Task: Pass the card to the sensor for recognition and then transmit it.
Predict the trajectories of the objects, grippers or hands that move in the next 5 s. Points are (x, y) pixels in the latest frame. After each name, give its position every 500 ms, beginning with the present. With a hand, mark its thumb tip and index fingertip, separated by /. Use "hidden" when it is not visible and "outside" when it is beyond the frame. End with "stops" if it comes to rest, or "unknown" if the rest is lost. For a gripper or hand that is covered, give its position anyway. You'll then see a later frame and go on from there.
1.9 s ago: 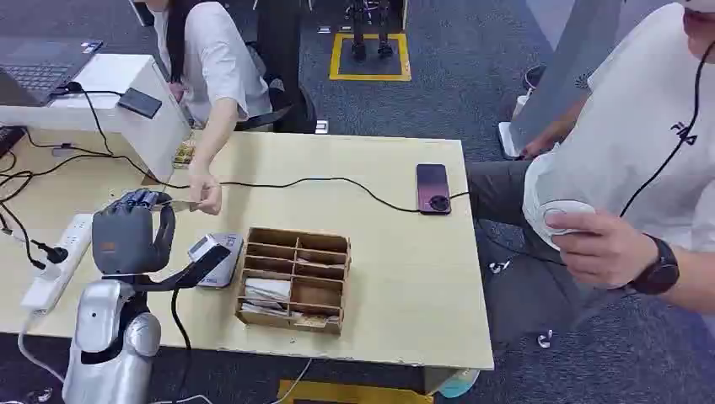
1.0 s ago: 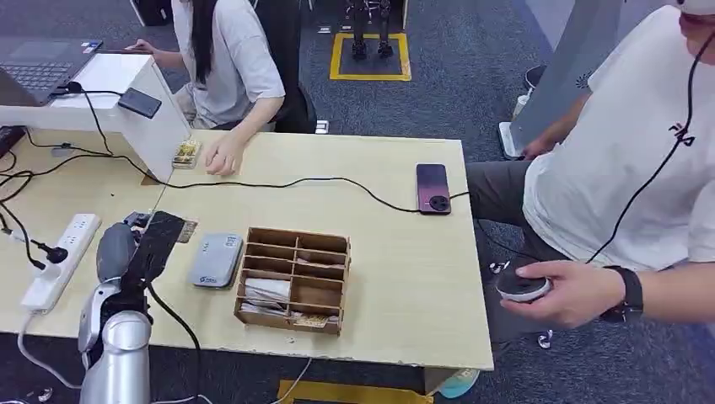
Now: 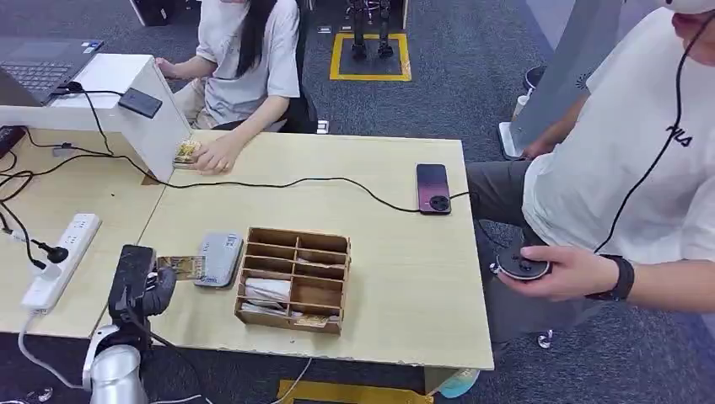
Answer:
gold patterned card: (175, 267) (171, 266) (169, 264) (174, 266) (175, 273) (185, 267) (194, 260) (159, 217) (165, 170) (172, 158) (180, 130)
grey card reader: (217, 260) (216, 262) (213, 268) (210, 273) stops
dark smartphone: hidden hidden hidden (184, 112) (184, 112) (184, 112) (184, 112) hidden hidden hidden (154, 59)
white VR controller: (532, 268) (514, 266) (502, 264) (495, 270) (488, 273) (502, 252) (515, 230) (477, 184) (466, 167) (467, 168) (516, 159)
robot hand: (168, 271)/(155, 266) (163, 270)/(152, 264) (161, 268)/(151, 262) (169, 269)/(158, 263) (165, 276)/(153, 266) (175, 271)/(161, 263) (184, 266)/(170, 261) (154, 221)/(140, 215) (156, 174)/(141, 163) (160, 162)/(144, 151) (161, 163)/(132, 127)
seated assistant's right hand (as seen): (192, 154)/(195, 166) (197, 190)/(207, 208) (198, 213)/(212, 238) (199, 230)/(206, 246) (199, 230)/(206, 247) (199, 230)/(206, 246) (199, 230)/(207, 246) (207, 187)/(206, 198) (198, 158)/(198, 167) (192, 151)/(189, 166) (185, 119)/(183, 130)
seated assistant's left hand (as seen): (156, 60)/(160, 69) (169, 82)/(175, 94) (177, 95)/(184, 109) (179, 98)/(185, 112) (179, 98)/(185, 112) (179, 98)/(186, 112) (179, 98)/(187, 112) (179, 98)/(187, 113) (178, 96)/(184, 110) (174, 90)/(180, 103) (162, 62)/(165, 74)
operator's right hand (as seen, with watch): (522, 252)/(498, 276) (503, 250)/(482, 274) (488, 249)/(469, 273) (480, 254)/(466, 278) (474, 257)/(460, 281) (490, 236)/(468, 256) (507, 215)/(476, 231) (475, 163)/(446, 179) (469, 146)/(435, 158) (468, 147)/(435, 161) (519, 141)/(482, 148)

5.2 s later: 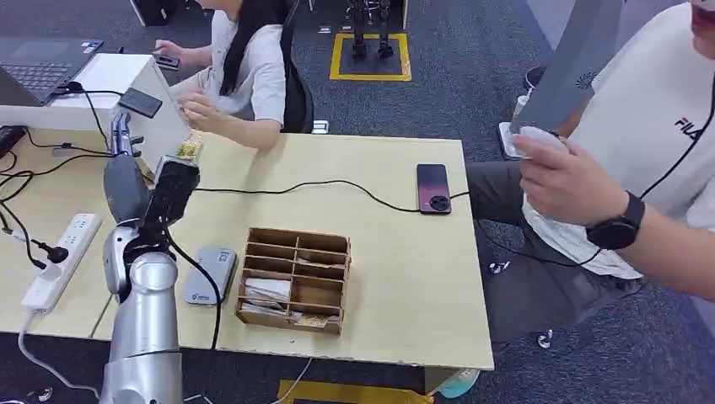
gold patterned card: (184, 115) (180, 116) (182, 136) (186, 156) stops
dark smartphone: (154, 59) (148, 33) (144, 30) (141, 33) (143, 34) (145, 35) (148, 38) (148, 42) stops
white VR controller: (547, 153) (592, 163) (591, 167) (583, 168) (593, 161) (603, 153) (591, 152) (580, 151) (572, 155) stops
robot hand: (160, 167)/(124, 114) (239, 232)/(223, 163) (257, 280)/(266, 222) (256, 317)/(287, 272) (238, 328)/(272, 277) (220, 339)/(257, 282) (218, 347)/(260, 294) (235, 338)/(275, 284) (251, 324)/(286, 274) (250, 317)/(276, 284) (247, 308)/(256, 271)
seated assistant's right hand (as seen): (181, 99)/(182, 106) (173, 99)/(175, 108) (175, 124)/(178, 133) (179, 150)/(182, 159) (181, 150)/(180, 163) (182, 151)/(178, 167) (185, 145)/(179, 165) (186, 141)/(178, 164) stops
seated assistant's left hand (as seen): (155, 45)/(156, 57) (154, 31)/(152, 42) (151, 30)/(144, 37) (149, 31)/(138, 35) (151, 32)/(145, 39) (153, 32)/(152, 42) (155, 35)/(154, 46) (154, 39)/(154, 50) (153, 41)/(152, 51) stops
operator's right hand (as seen, with watch): (553, 136)/(513, 140) (584, 151)/(562, 146) (580, 158)/(563, 153) (572, 162)/(556, 157) (583, 156)/(568, 151) (594, 150)/(580, 145) (582, 148)/(567, 144) (572, 148)/(557, 146) (564, 152)/(550, 152) (565, 151)/(553, 155) (566, 152)/(554, 158)

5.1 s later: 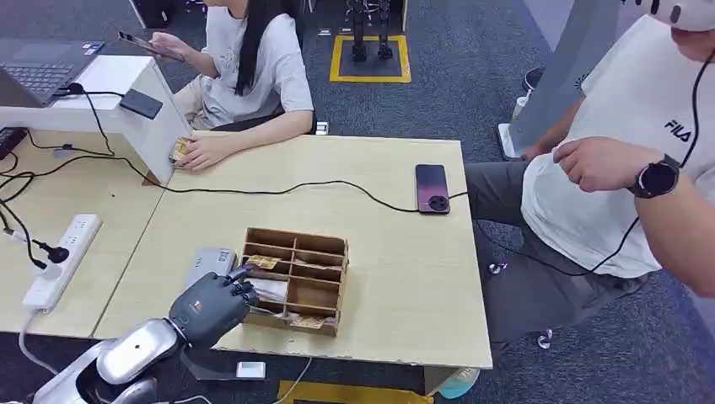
gold patterned card: hidden hidden hidden hidden (287, 393) (304, 393) (315, 393) stops
dark smartphone: (151, 47) (151, 47) (152, 47) (153, 46) (154, 46) (153, 50) (145, 51) (134, 50) (123, 49) stops
white VR controller: (574, 158) (583, 154) (593, 150) (614, 134) (629, 124) (614, 127) (595, 130) (581, 132) (567, 134) (570, 132) (573, 131)
robot hand: (246, 306)/(251, 267) (239, 307)/(243, 267) (233, 309)/(234, 268) (227, 300)/(232, 259) (214, 275)/(219, 235) (205, 269)/(212, 215) (214, 275)/(230, 213) (231, 273)/(257, 214) (248, 271)/(284, 215) (242, 276)/(279, 219) (237, 280)/(274, 223)
seated assistant's right hand (as seen): (184, 137)/(175, 163) (185, 140)/(176, 164) (186, 143)/(177, 166) (187, 143)/(178, 166) (187, 140)/(178, 164) (186, 140)/(179, 162) (196, 153)/(193, 173) (214, 174)/(218, 191) (232, 194)/(242, 209) (246, 201)/(253, 215) (259, 208)/(264, 221)
seated assistant's left hand (as seen): (151, 41)/(149, 50) (151, 41)/(151, 51) (152, 40)/(153, 51) (153, 39)/(154, 51) (154, 39)/(155, 51) (153, 43)/(155, 54) (146, 45)/(150, 55) (135, 44)/(142, 52) (125, 44)/(134, 50) stops
operator's right hand (as seen, with watch): (566, 153)/(554, 158) (575, 149)/(563, 152) (584, 146)/(571, 146) (605, 130)/(592, 127) (620, 119)/(607, 118) (606, 122)/(593, 118) (587, 125)/(573, 122) (573, 127)/(558, 127) (559, 128)/(543, 133) (562, 126)/(548, 131) (565, 124)/(553, 129)

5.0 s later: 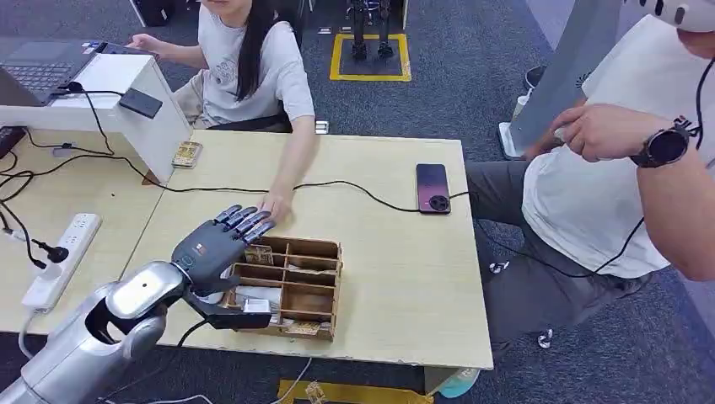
robot hand: (237, 280)/(274, 223) (228, 283)/(268, 228) (220, 287)/(261, 232) (217, 286)/(261, 232) (212, 283)/(259, 232) (212, 288)/(261, 237) (214, 293)/(262, 244) (216, 295)/(264, 247) (213, 297)/(261, 248) (206, 301)/(256, 250) (206, 301)/(257, 251)
seated assistant's right hand (as seen): (259, 208)/(264, 221) (263, 210)/(264, 222) (267, 212)/(264, 223) (259, 211)/(259, 219) (255, 209)/(266, 218) (253, 219)/(268, 246) (252, 226)/(267, 261) (254, 222)/(283, 252) (240, 149)/(264, 163) (217, 33)/(212, 28) (220, 39)/(216, 31)

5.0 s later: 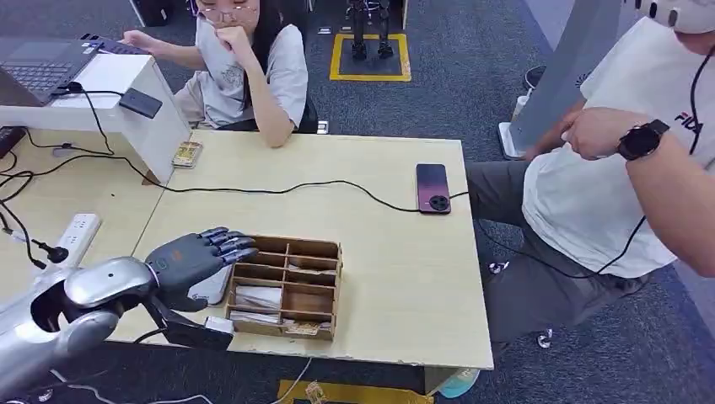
dark smartphone: (116, 47) (112, 36) (111, 33) stops
white VR controller: (578, 133) (568, 131) (564, 130) (560, 131) (555, 133) (555, 133) (558, 132) (564, 129) (570, 126) (564, 130) (565, 130)
robot hand: (206, 301)/(257, 251) (228, 318)/(273, 264) (247, 314)/(283, 262) (255, 309)/(288, 254) (260, 304)/(293, 247) (262, 300)/(294, 243) (257, 296)/(286, 236) (251, 291)/(278, 230) stops
seated assistant's right hand (as seen): (220, 39)/(216, 31) (226, 175)/(260, 178) (240, 227)/(283, 241) (249, 230)/(286, 243) (255, 229)/(286, 238) (255, 228)/(287, 237) (254, 227)/(287, 236) (254, 227)/(286, 235) (254, 226)/(286, 235) (260, 223)/(288, 235) (266, 221)/(290, 232)
seated assistant's left hand (as seen): (120, 41)/(127, 50) (118, 31)/(125, 43) (117, 28)/(124, 41) stops
operator's right hand (as seen, with watch): (572, 126)/(561, 132) (563, 123)/(551, 129) (558, 122)/(545, 126) (554, 125)/(541, 127) (550, 128)/(536, 131) (549, 128)/(536, 131) (553, 126)/(538, 129) (559, 124)/(545, 127) (564, 120)/(551, 124) (558, 124)/(544, 129) (559, 125)/(545, 130)

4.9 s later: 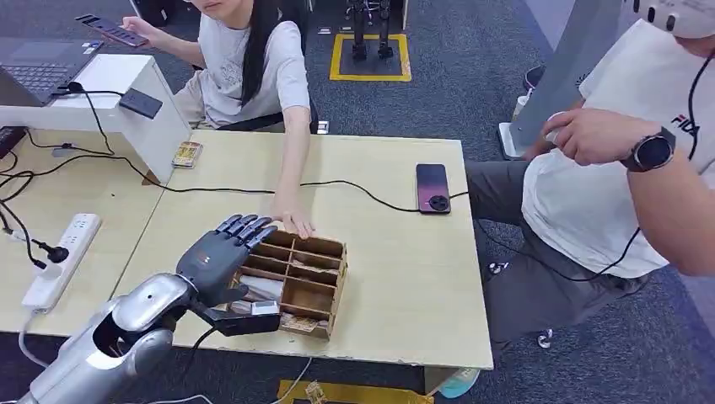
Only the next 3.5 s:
gold patterned card: hidden hidden hidden hidden (76, 47) (88, 32) (138, 63) (160, 112)
wooden card organizer: (287, 282) (285, 286) (282, 291) (279, 295) (266, 298) stops
white VR controller: (563, 132) (572, 125) (581, 118) (590, 112) hidden (550, 112) (519, 137) (589, 250)
robot hand: (247, 289)/(275, 228) (247, 284)/(268, 237) (247, 279)/(261, 247) (247, 273)/(255, 257) (90, 86)/(87, 57) (72, 35)/(70, 8) (131, 71)/(126, 46) (153, 99)/(147, 74)
seated assistant's right hand (as seen): (266, 220)/(290, 232) (269, 227)/(289, 233) (271, 235)/(287, 234) (274, 242)/(286, 234) (270, 244)/(282, 233) (204, 150)/(208, 162) (159, 92)/(155, 106) (164, 117)/(161, 125)
seated assistant's left hand (as seen): (120, 25)/(124, 39) (120, 26)/(124, 40) (120, 27)/(125, 41) (121, 28)/(125, 41) (117, 24)/(122, 38) (119, 23)/(123, 37) (121, 18)/(122, 32) (122, 14)/(112, 28)
operator's right hand (as seen, with watch): (557, 126)/(543, 132) (567, 119)/(552, 125) (576, 112)/(562, 118) (585, 105)/(571, 112) outside (538, 145)/(525, 116) (520, 132)/(496, 143) (578, 226)/(564, 266)

